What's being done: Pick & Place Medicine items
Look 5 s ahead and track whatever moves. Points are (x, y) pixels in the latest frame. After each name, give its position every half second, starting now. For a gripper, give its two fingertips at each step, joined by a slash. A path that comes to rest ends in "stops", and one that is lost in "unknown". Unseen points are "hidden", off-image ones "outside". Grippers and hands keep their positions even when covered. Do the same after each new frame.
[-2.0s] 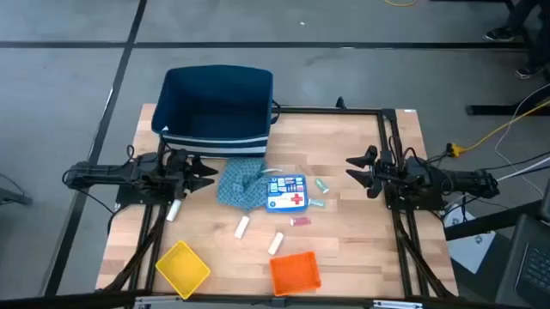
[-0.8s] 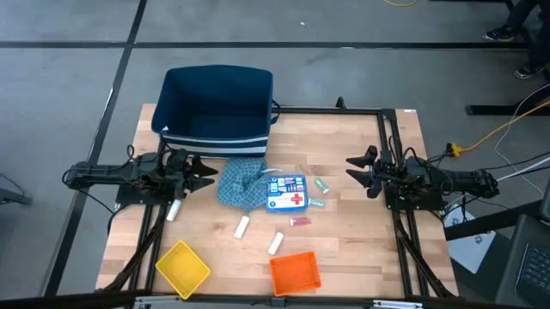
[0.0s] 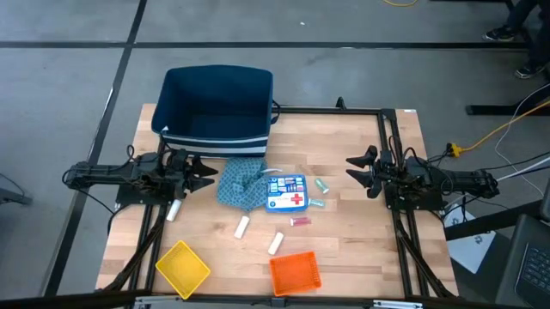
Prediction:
robot's left gripper: (218, 173)/(215, 181) (218, 173)/(215, 181) (218, 173)/(215, 181) (217, 165)/(216, 173) (214, 153)/(215, 159) (197, 131)/(193, 132) (194, 120)/(191, 126) (224, 145)/(227, 157) (216, 186)/(216, 201) (209, 201)/(213, 214) (207, 203)/(211, 214)
robot's right gripper: (346, 171)/(346, 160) (349, 158)/(350, 151) (359, 138)/(359, 139) (357, 141)/(355, 143) (357, 141)/(355, 143) (364, 139)/(358, 140) (377, 132)/(369, 131) (342, 131)/(345, 125) (331, 165)/(341, 157) (324, 184)/(334, 177) (323, 189)/(332, 184)

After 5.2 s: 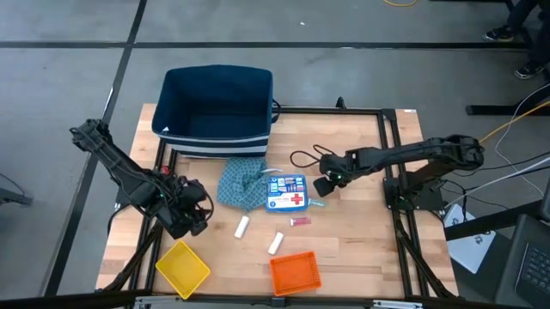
teal thread spool: hidden hidden hidden hidden (284, 189) (289, 233) (291, 256) (294, 273) (290, 277) (286, 270) (286, 270)
robot's left gripper: (207, 202)/(211, 212) (207, 202)/(211, 212) (207, 200)/(213, 210) (208, 189)/(213, 198) (204, 175)/(209, 185) (201, 170)/(205, 180) (201, 172)/(206, 180) (202, 176)/(208, 184) (203, 181)/(209, 188) (204, 179)/(210, 186) (204, 172)/(210, 180)
robot's right gripper: (323, 188)/(332, 184) (320, 193)/(329, 188) (321, 191)/(325, 189) (298, 181)/(302, 179) (287, 199)/(290, 195) (295, 244)/(297, 238) (296, 263)/(296, 255) (299, 282)/(298, 274) (299, 279)/(298, 267) (298, 228)/(299, 216) (311, 207)/(315, 196)

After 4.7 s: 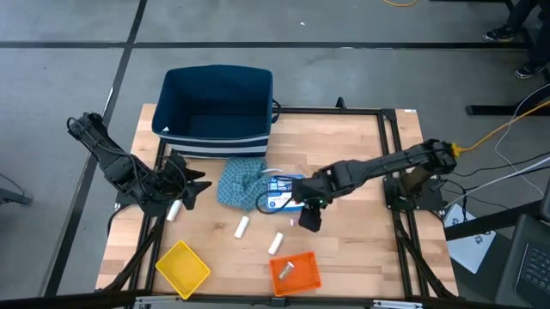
teal thread spool: hidden hidden hidden hidden hidden hidden (300, 246) (295, 259) (292, 270) (291, 273) (291, 277)
robot's right gripper: (304, 215)/(308, 204) (312, 210)/(315, 199) (318, 209)/(321, 198) (316, 206)/(318, 198) (316, 206)/(318, 201) (306, 205)/(308, 201) (302, 236)/(303, 230) (292, 270)/(292, 264) (294, 274)/(295, 264) (293, 250)/(295, 239) (291, 224)/(293, 213)

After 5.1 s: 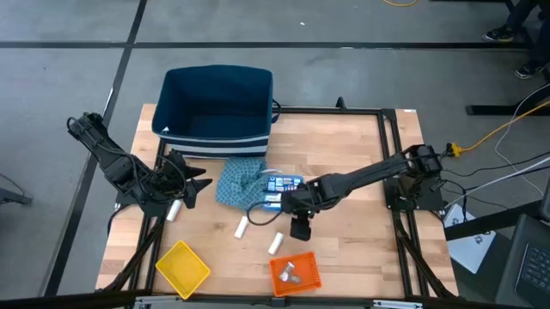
pink thread spool: hidden hidden hidden hidden hidden hidden hidden hidden (288, 250) (287, 266) (286, 276)
robot's left gripper: (205, 172)/(210, 180) (205, 172)/(210, 180) (205, 171)/(210, 180) (205, 169)/(210, 178) (205, 169)/(210, 177) (205, 169)/(210, 177) (205, 169)/(211, 177) (207, 170)/(212, 178) (208, 181)/(213, 190) (213, 192)/(219, 201) (221, 206)/(230, 213)
robot's right gripper: (293, 225)/(295, 215) (294, 231)/(295, 221) (293, 234)/(294, 224) (290, 223)/(292, 212) (291, 216)/(293, 205) (292, 222)/(294, 212) (291, 230)/(292, 225) (283, 238)/(284, 233) (286, 253)/(287, 246) (288, 255)/(289, 248) (281, 230)/(284, 221)

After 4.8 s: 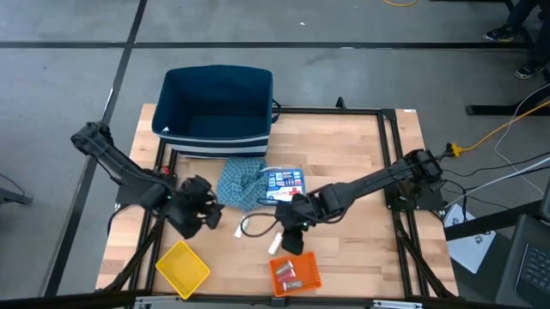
white bandage roll: (242, 227) hidden hidden hidden hidden (192, 251) (181, 260) (185, 268) (190, 273) stops
robot's left gripper: (216, 200)/(224, 207) (234, 221)/(244, 227) (237, 230)/(246, 236) (234, 231)/(237, 233) (219, 236)/(220, 237) (169, 267)/(170, 269) (173, 269)/(175, 271) (170, 271)/(176, 276) (171, 257)/(178, 263) (165, 216)/(175, 221) (169, 220)/(178, 225)
robot's right gripper: (284, 236)/(286, 227) (281, 230)/(284, 220) (281, 230)/(284, 220) (281, 228)/(283, 219) (280, 224)/(282, 214) (277, 218)/(279, 208) (270, 210)/(273, 201) stops

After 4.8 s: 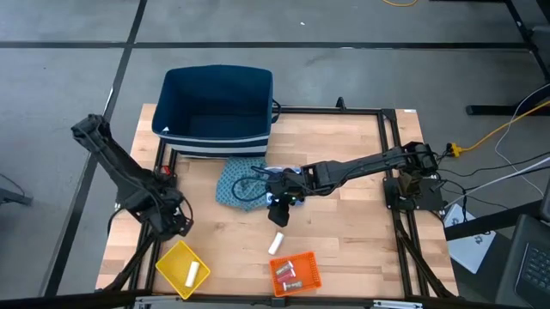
white bandage roll: hidden hidden hidden hidden hidden hidden (197, 254) (182, 264) (185, 266) stops
robot's left gripper: (171, 224)/(180, 229) (170, 218)/(179, 223) (167, 218)/(177, 222) (172, 218)/(182, 222) (184, 221)/(188, 223) (200, 222)/(203, 223) (193, 263)/(194, 265) (178, 275)/(181, 278) (176, 274)/(183, 280) (196, 250)/(200, 253) (233, 217)/(237, 221)
robot's right gripper: (268, 207)/(272, 198) (268, 208)/(272, 199) (268, 208)/(272, 199) (268, 208)/(271, 199) (267, 207)/(271, 199) (267, 207)/(271, 199) (267, 207)/(271, 199) (267, 207)/(270, 199) (267, 208)/(270, 199) (257, 196)/(260, 187) (304, 148)/(313, 141)

